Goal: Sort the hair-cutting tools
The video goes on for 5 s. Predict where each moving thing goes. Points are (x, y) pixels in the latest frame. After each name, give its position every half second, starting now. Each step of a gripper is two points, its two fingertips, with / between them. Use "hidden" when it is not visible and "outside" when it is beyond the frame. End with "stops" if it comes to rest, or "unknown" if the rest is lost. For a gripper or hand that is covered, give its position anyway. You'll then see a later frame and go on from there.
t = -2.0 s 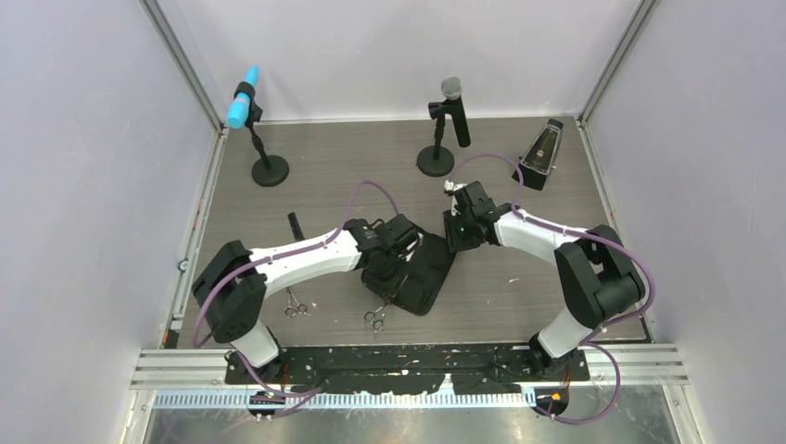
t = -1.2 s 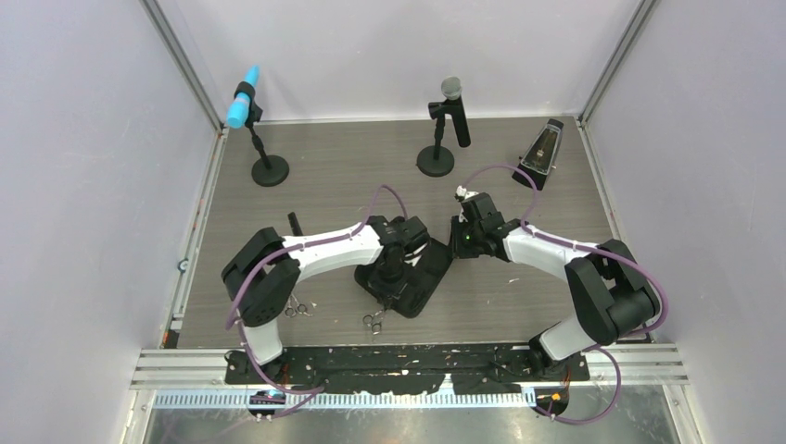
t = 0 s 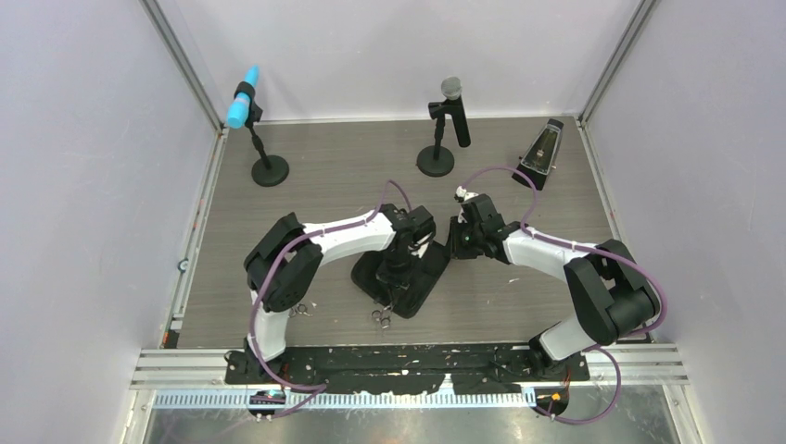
black open tool case: (400, 272) (399, 270) (398, 266) (397, 263) (396, 261) (394, 261) (394, 259) (396, 255) (398, 254) stops
silver scissors: (391, 303) (394, 294) (393, 289) (392, 283) (392, 281) (391, 282) (391, 279) stops
robot's left gripper: (395, 299)/(397, 299) (397, 290)/(399, 291) (394, 272)/(405, 278) (373, 278)/(389, 284) (374, 296)/(384, 298) (381, 293)/(386, 295) (385, 289)/(386, 290) (385, 281)/(386, 281) (383, 279)/(383, 279) (379, 280)/(382, 284) (361, 261)/(386, 274)

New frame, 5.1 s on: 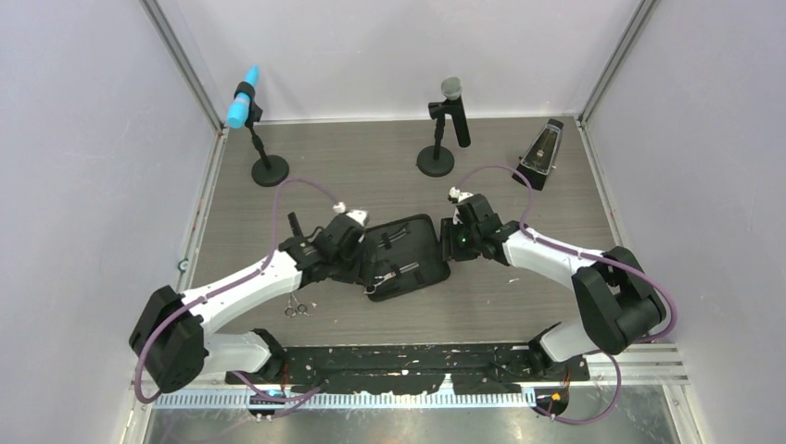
robot's left gripper: (347, 273)/(374, 278) (361, 290)/(376, 287) (368, 288)/(376, 286) (370, 288)/(377, 287) (370, 288)/(377, 287) (369, 288)/(378, 287) (367, 283)/(379, 280) stops
robot's right gripper: (438, 256)/(450, 255) (445, 267)/(453, 266) (435, 256)/(444, 254) (399, 262)/(408, 259) (397, 269)/(405, 265) (397, 269)/(404, 266) (399, 268)/(401, 267) (399, 270)/(400, 270) (397, 271)/(406, 266) (422, 251)/(443, 246) (439, 251)/(454, 248)

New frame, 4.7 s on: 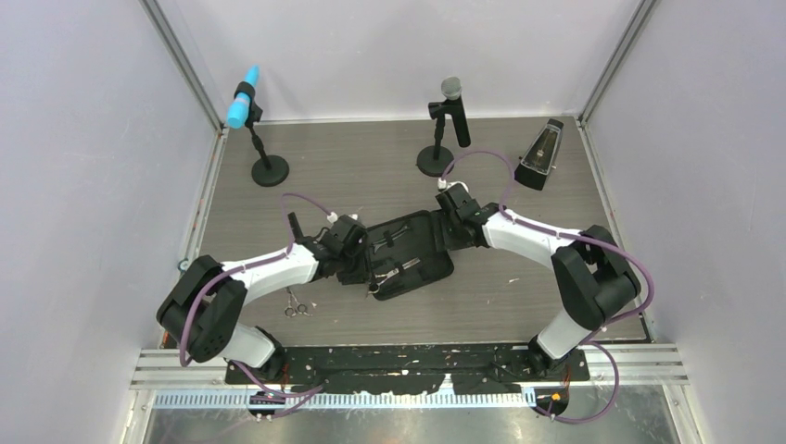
black open tool case: (404, 255) (404, 255) (404, 256) (404, 256) (406, 259) (407, 263) (420, 268) (428, 271) stops
silver scissors: (392, 274) (394, 273) (398, 272) (400, 272) (403, 275) (406, 277) (412, 282) stops
robot's left gripper: (364, 279)/(373, 278) (367, 278)/(374, 277) (373, 277)/(380, 276) (377, 277)/(384, 276) (379, 276)/(386, 275) (382, 274)/(389, 274) (382, 279)/(388, 278) (393, 278)/(399, 277) stops
robot's right gripper: (440, 247)/(460, 243) (443, 250)/(445, 250) (443, 250)/(444, 250) (442, 251)/(444, 250) (442, 251)/(443, 250) (441, 250)/(443, 249) (436, 260)/(447, 256) (407, 281)/(420, 275) (418, 288)/(430, 282) (424, 292)/(433, 288) (424, 291)/(433, 288)

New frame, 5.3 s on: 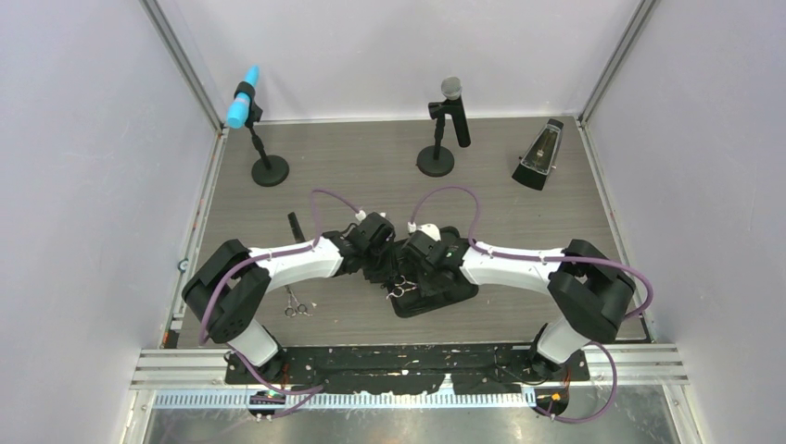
black open tool case: (430, 271) (430, 271) (430, 271) (430, 271) (430, 271) (430, 271) (431, 270) (427, 270) (418, 266) stops
robot's left gripper: (395, 280)/(401, 279) (394, 280)/(400, 279) (394, 281)/(400, 280) (392, 285)/(397, 284) (394, 292)/(406, 291) (382, 293)/(402, 293) (393, 301)/(396, 301) (398, 309)/(399, 309) (392, 311)/(393, 311) (383, 301)/(384, 302) (377, 293)/(377, 294)
robot's right gripper: (425, 289)/(432, 287) (425, 287)/(426, 287) (417, 271)/(421, 269) (421, 282)/(435, 277) (420, 281)/(433, 277) (428, 268)/(443, 264) (464, 261)/(481, 260) (470, 267)/(472, 267) (458, 272)/(459, 272) stops

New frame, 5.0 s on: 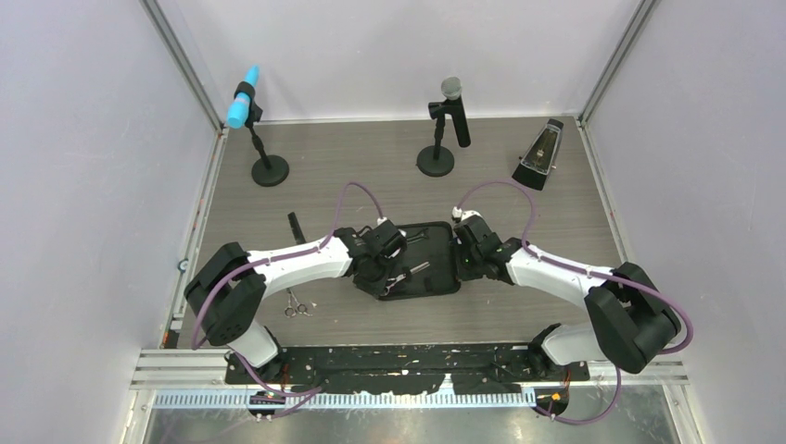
black open tool case: (415, 261) (416, 261) (415, 261) (415, 261) (415, 261) (414, 263) (418, 266) (430, 264) stops
silver scissors: (404, 277) (403, 277) (402, 277) (400, 277) (399, 277) (399, 279) (404, 281) (414, 281) (418, 283) stops
robot's left gripper: (377, 293)/(377, 294) (376, 290)/(376, 291) (370, 280)/(384, 282) (395, 279)/(403, 282) (389, 282)/(395, 285) (392, 285)/(393, 285) (393, 290)/(393, 291) (410, 289)/(410, 290) (409, 287)/(414, 292) (396, 282)/(415, 297) (398, 286)/(414, 298)
robot's right gripper: (456, 273)/(459, 273) (442, 261)/(458, 258) (449, 262)/(456, 261) (453, 261)/(455, 261) (453, 261)/(455, 261) (451, 260)/(453, 260) (446, 261)/(448, 261) (436, 264)/(437, 264) (450, 257)/(461, 256) (457, 270)/(476, 269) (468, 276)/(481, 276)

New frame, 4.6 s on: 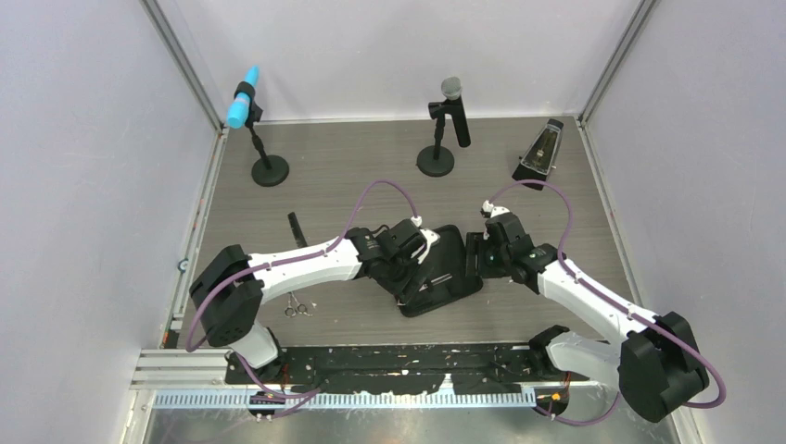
silver scissors: (422, 287) (419, 285) (409, 283) stops
robot's left gripper: (394, 285)/(413, 299) (400, 286)/(414, 297) (394, 283)/(405, 292) (393, 289)/(398, 293) (400, 291)/(402, 293) (405, 290)/(405, 291) (407, 285)/(407, 286) (409, 291)/(409, 292) (405, 284)/(411, 294) (391, 266)/(412, 283) (364, 280)/(388, 281)
robot's right gripper: (463, 269)/(484, 268) (468, 274)/(472, 274) (465, 273)/(466, 273) (465, 273)/(466, 273) (464, 273)/(466, 273) (464, 273)/(465, 273) (463, 273)/(465, 273) (463, 272)/(465, 272) (462, 272)/(464, 272) (462, 275)/(465, 274) (445, 254)/(460, 251)

